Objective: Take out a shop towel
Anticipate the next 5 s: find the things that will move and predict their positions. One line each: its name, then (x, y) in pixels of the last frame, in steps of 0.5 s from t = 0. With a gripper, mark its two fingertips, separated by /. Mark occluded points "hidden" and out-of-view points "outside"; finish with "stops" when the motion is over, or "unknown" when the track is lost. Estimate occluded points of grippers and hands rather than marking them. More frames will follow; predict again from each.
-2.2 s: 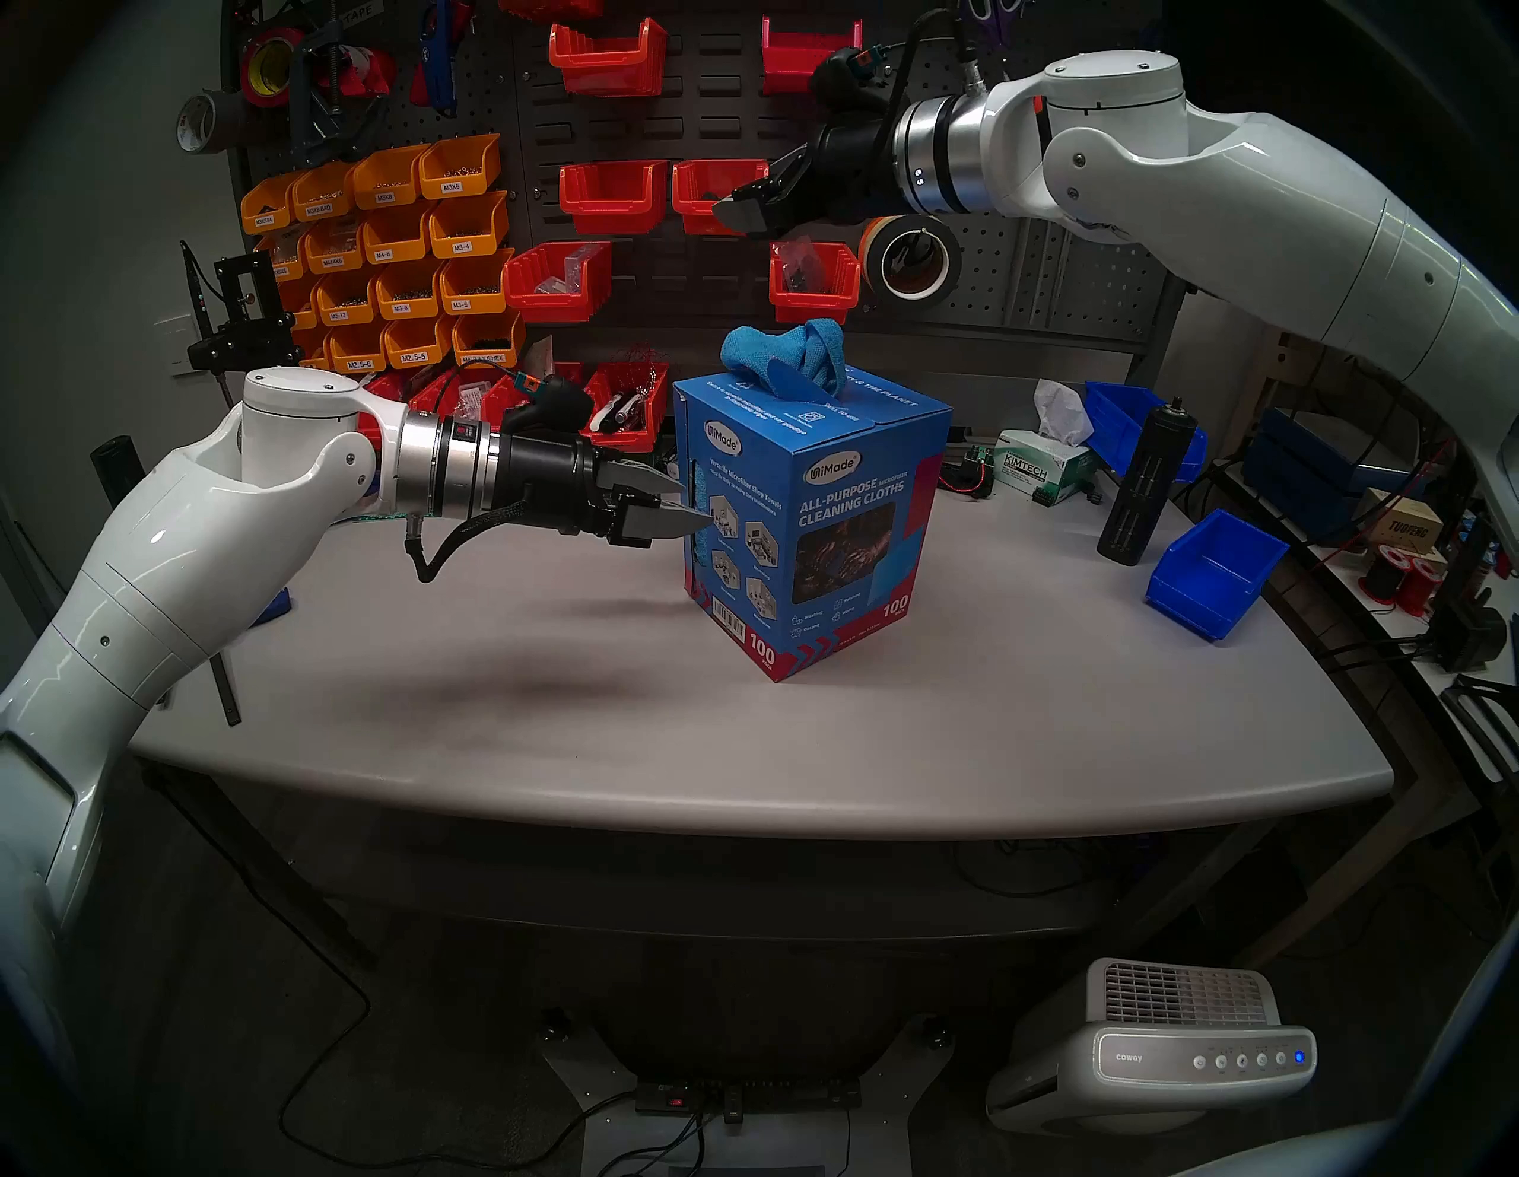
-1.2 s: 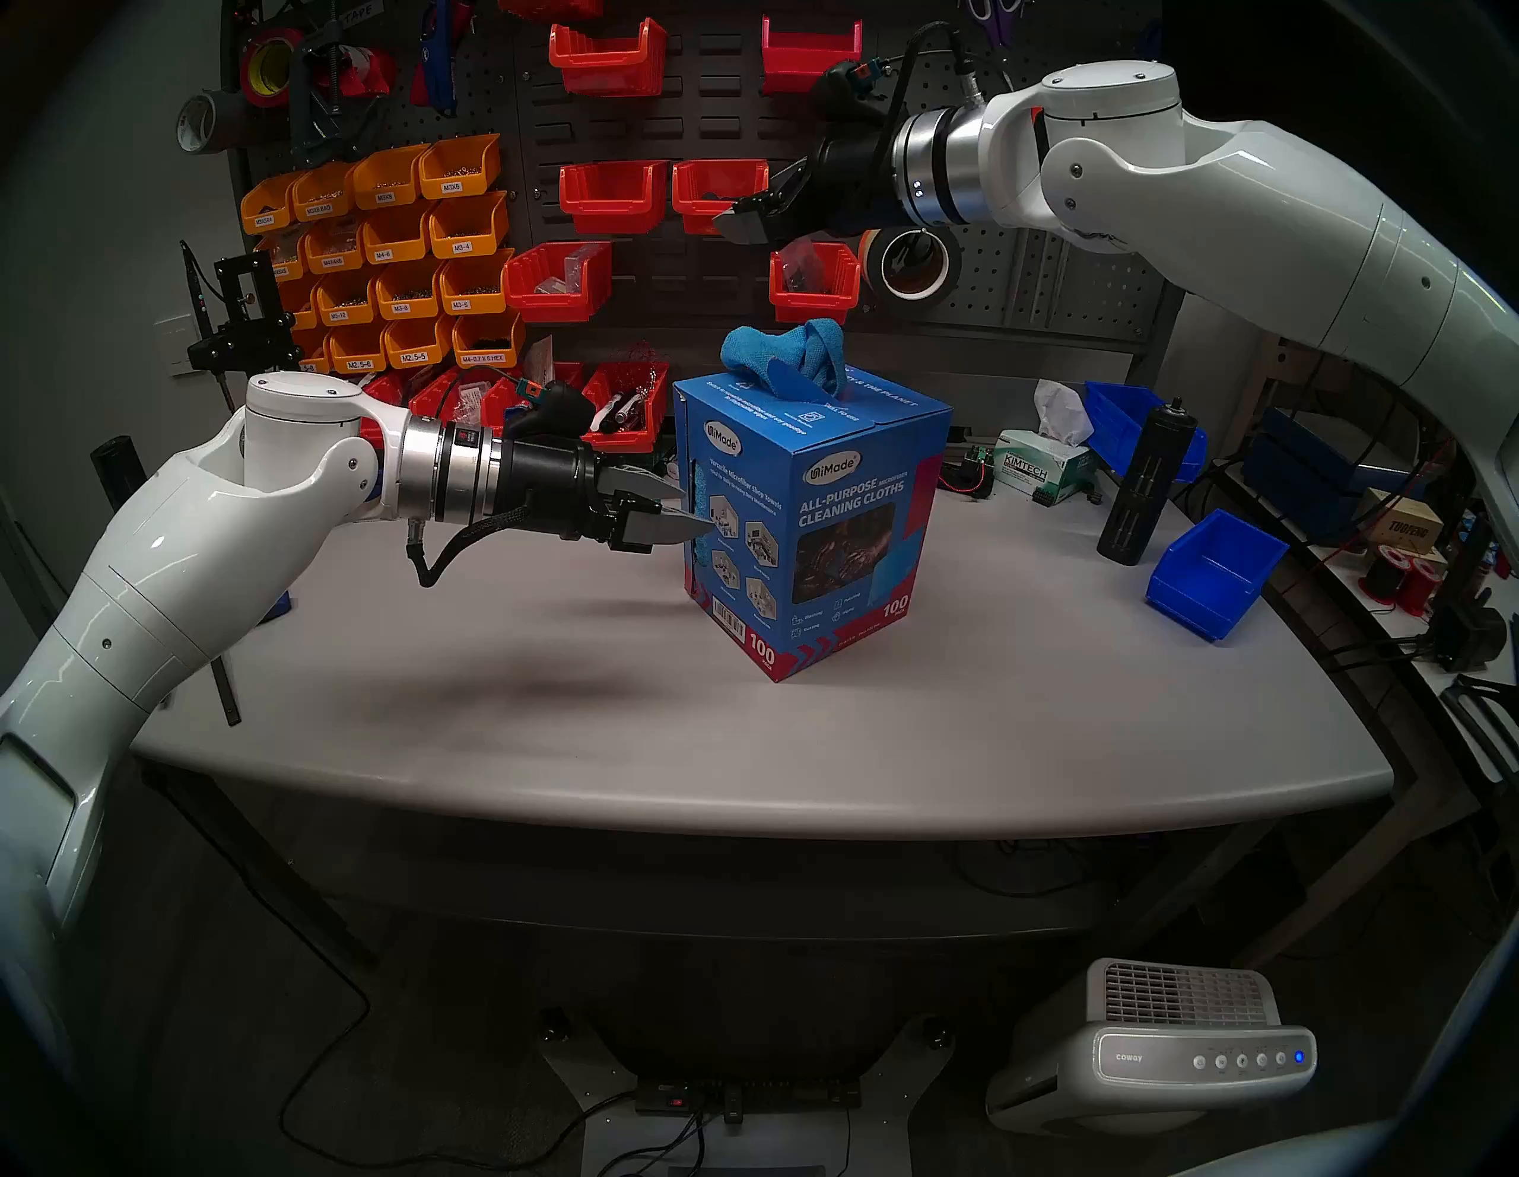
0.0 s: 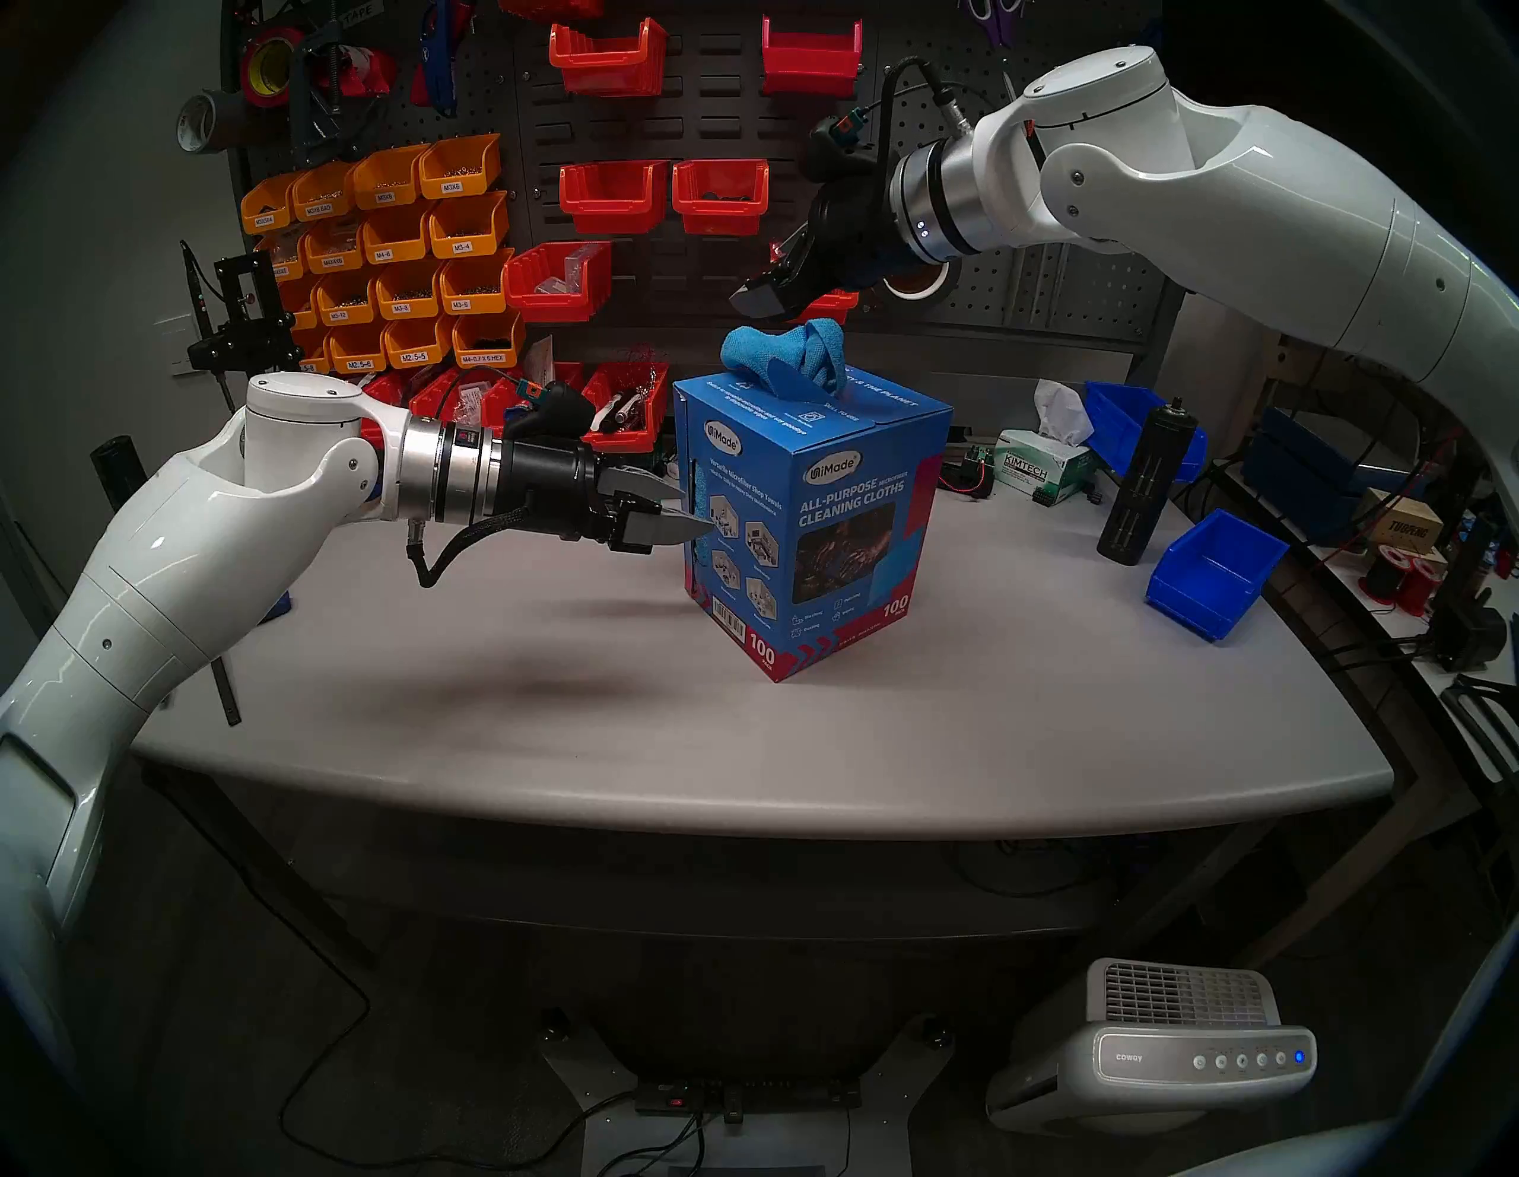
robot's right gripper: (816, 233)/(768, 282) (841, 244)/(795, 300) (841, 258)/(794, 315) (838, 259)/(786, 316) (858, 264)/(805, 320) (855, 275)/(801, 329) (874, 281)/(813, 328) (860, 305)/(797, 348) (867, 299)/(802, 339) (865, 300)/(800, 340) (833, 315)/(831, 316)

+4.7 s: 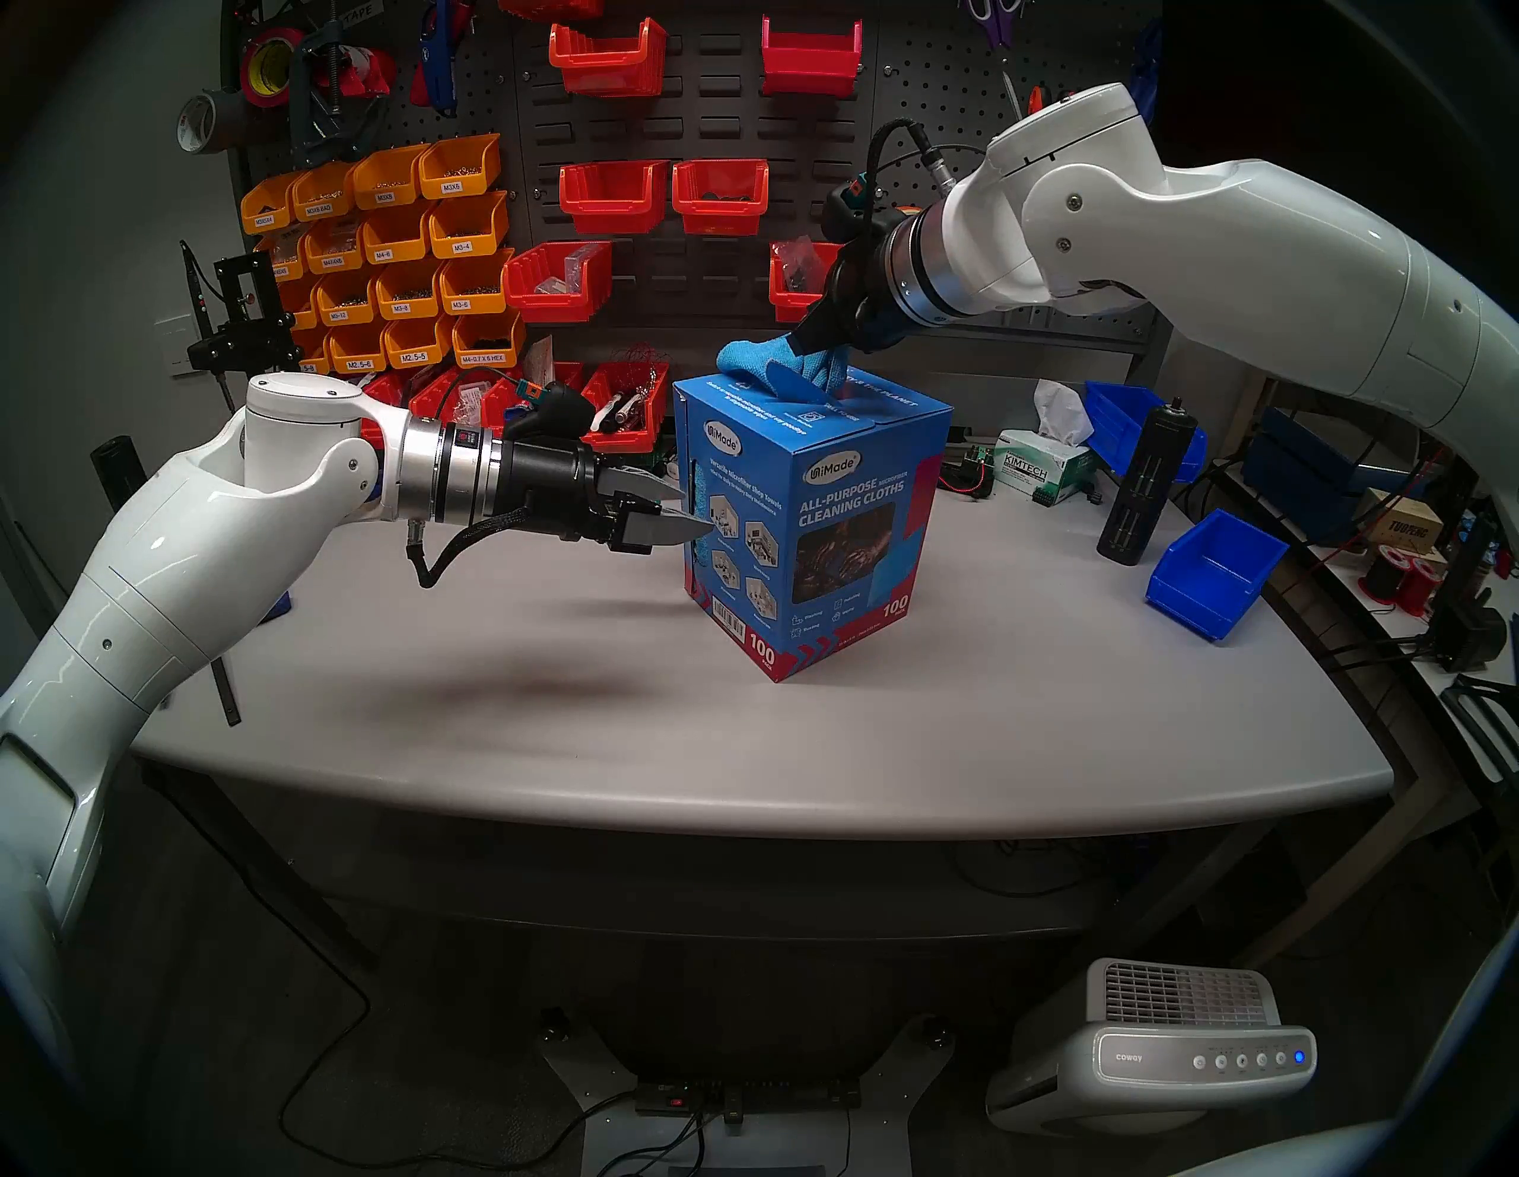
blue shop towel: (781, 368) (781, 365) (776, 354) (774, 330) (772, 306) (771, 287) (769, 276) (768, 265) (767, 254) (767, 242) (768, 228)
robot's right gripper: (848, 309)/(817, 328) (829, 312)/(827, 313) (810, 289)/(808, 290) (802, 254)/(801, 255) (799, 208)/(797, 209) (790, 163)/(788, 164) (785, 132)/(783, 133) (785, 106)/(784, 107) (784, 91)/(782, 92) (788, 81)/(786, 82) (791, 57)/(789, 58)

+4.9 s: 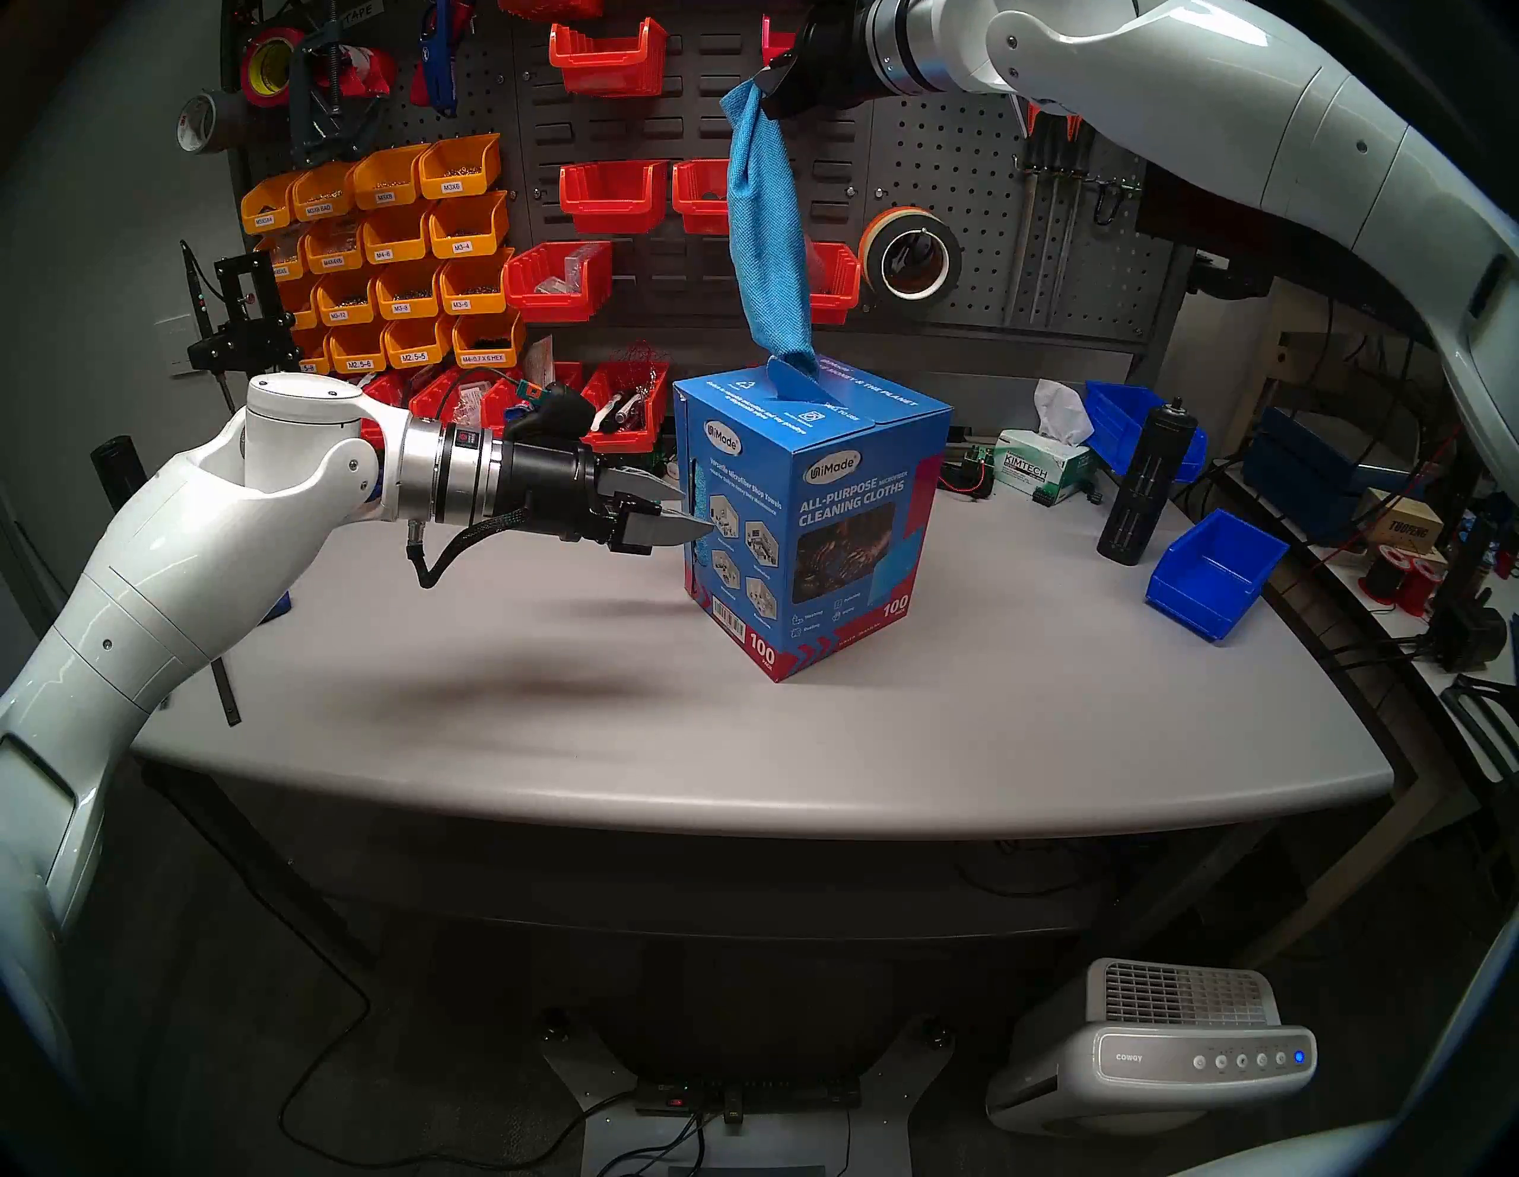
blue shop towel: (769, 230) (764, 221) (767, 221) (767, 214) (764, 202) (762, 191) stops
robot's right gripper: (793, 62)/(791, 63) (782, 47)/(781, 48) (787, 43)/(785, 44) (785, 31)/(783, 33) (780, 19)/(778, 20) (784, 2)/(782, 4) stops

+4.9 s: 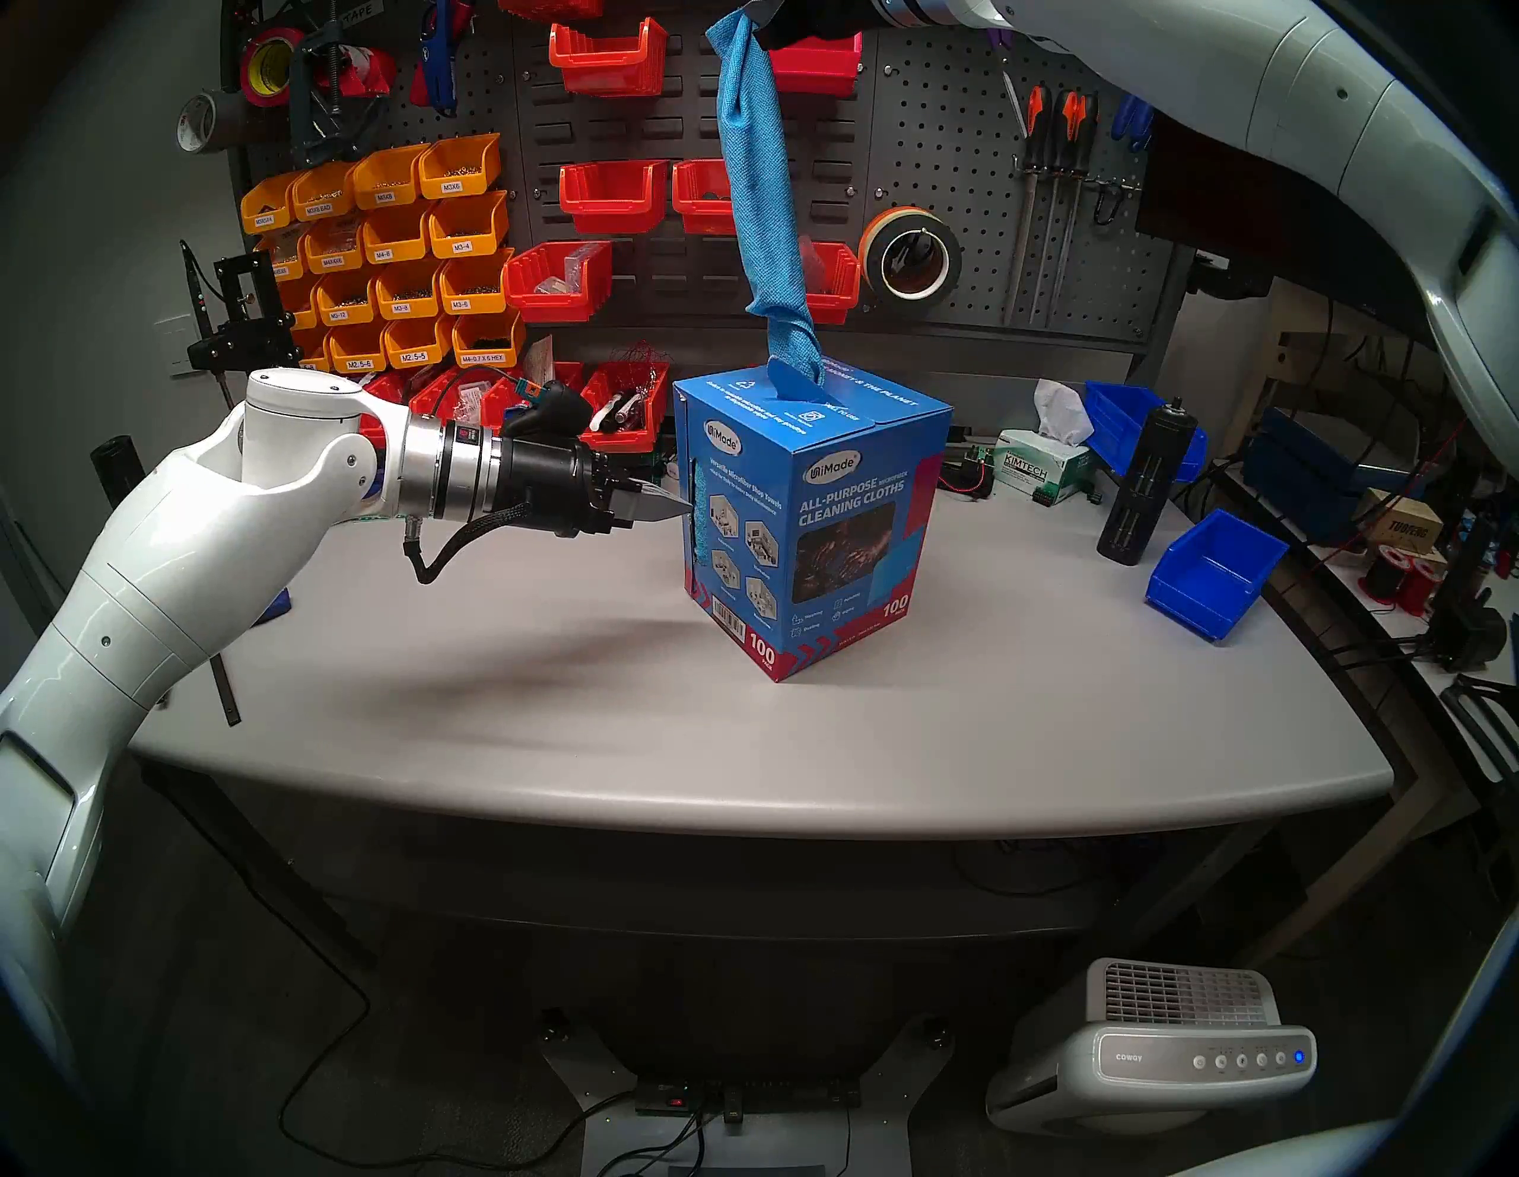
robot's left gripper: (650, 496)/(651, 497) (634, 476)/(658, 505) (623, 420)/(650, 449) (633, 381)/(661, 410) (630, 350)/(659, 380) (645, 295)/(677, 324) (673, 254)/(706, 278) (698, 235)/(730, 252) (721, 236)/(753, 246) (742, 250)/(773, 259) (752, 268)/(783, 277)

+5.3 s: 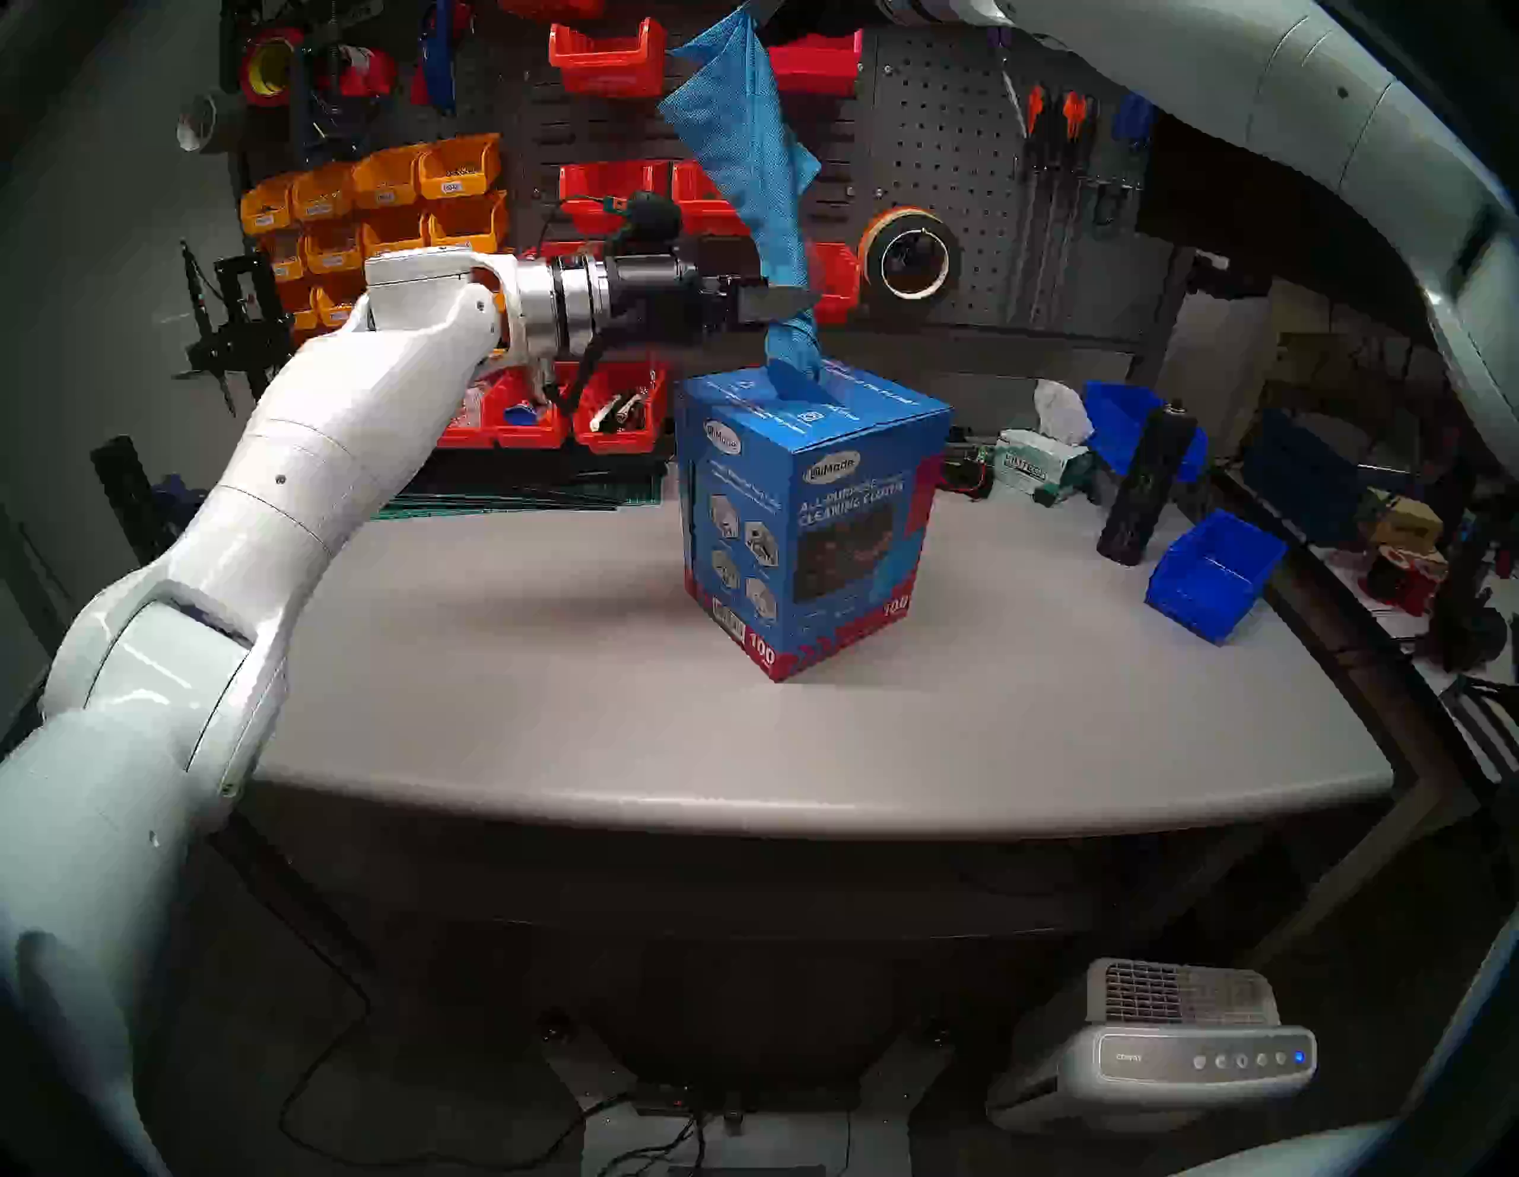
blue shop towel: (755, 171) (752, 171) (754, 173) (755, 173) (754, 175) (753, 179) (749, 180) (746, 180) (745, 180) (745, 180) (757, 311)
robot's left gripper: (748, 284)/(779, 293) (736, 281)/(768, 290) (724, 267)/(758, 273) (739, 253)/(772, 260) (745, 252)/(772, 257) (756, 254)/(757, 254) (746, 259)/(748, 260) (740, 264)/(742, 265) stops

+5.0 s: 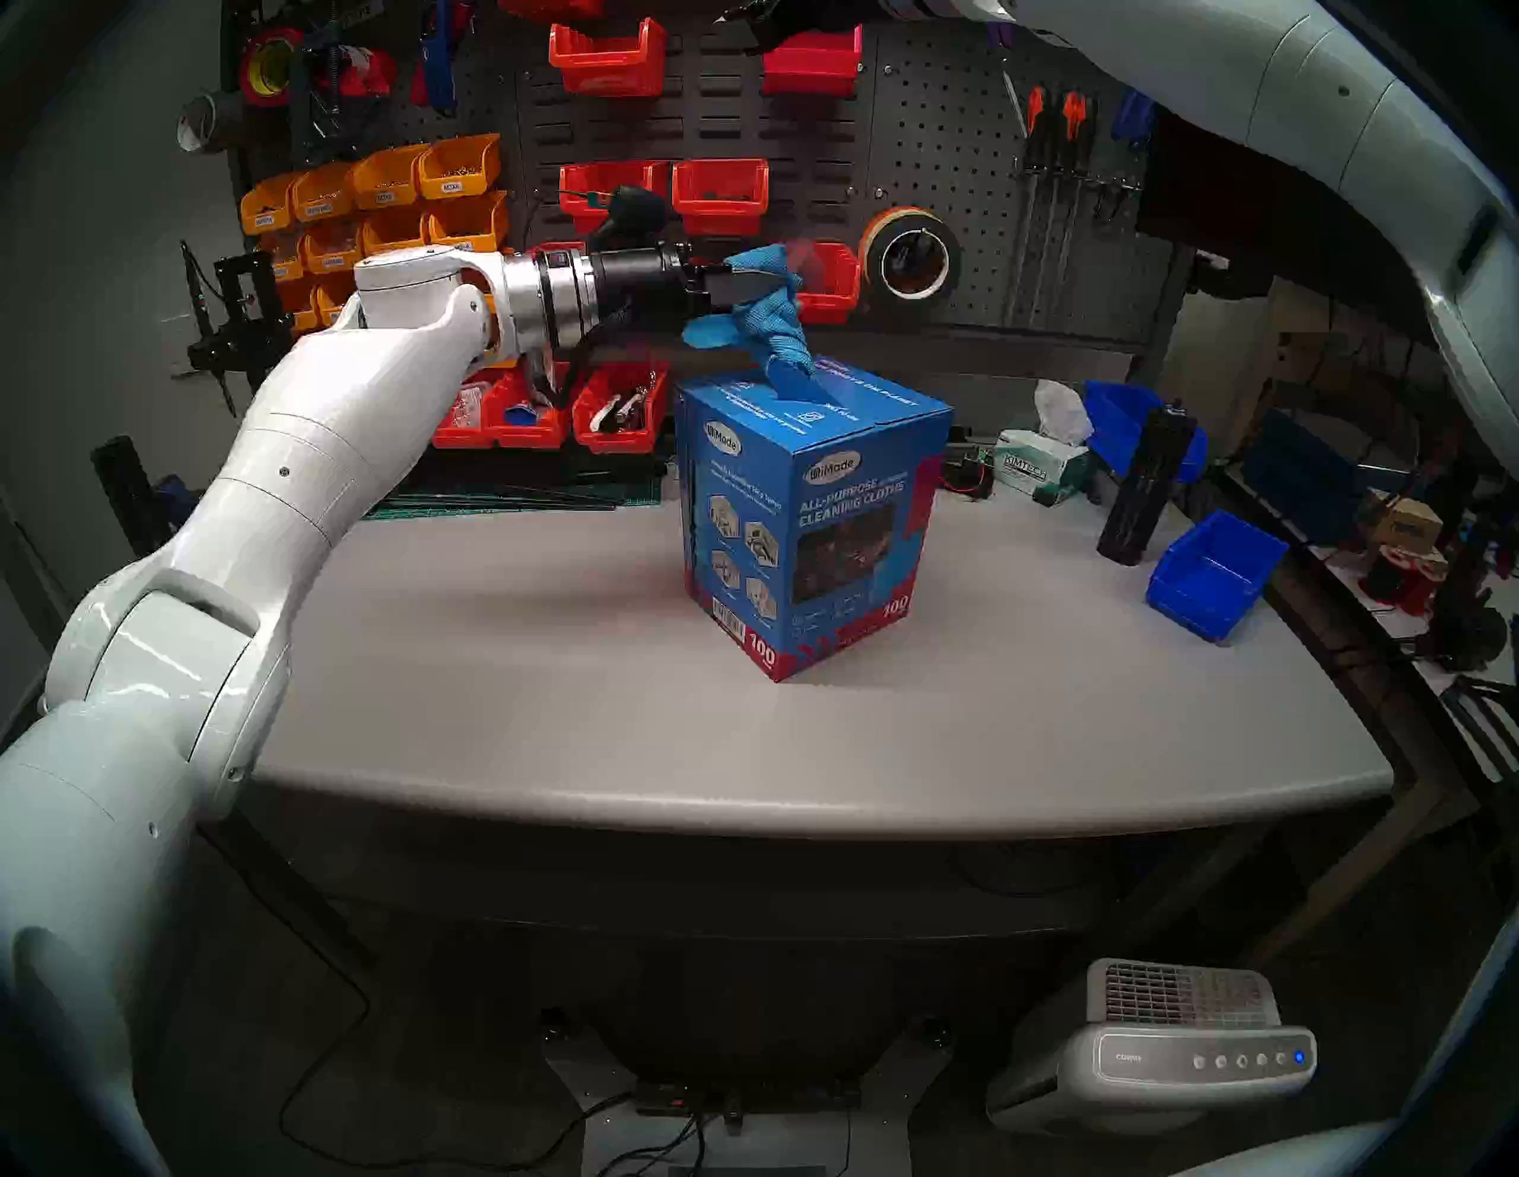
robot's right gripper: outside/(760, 3) outside/(757, 0) outside/(786, 25) (909, 15)/(859, 63) (936, 71)/(893, 118) (942, 102)/(901, 145) (935, 92)/(892, 133) (908, 76)/(862, 117) stops

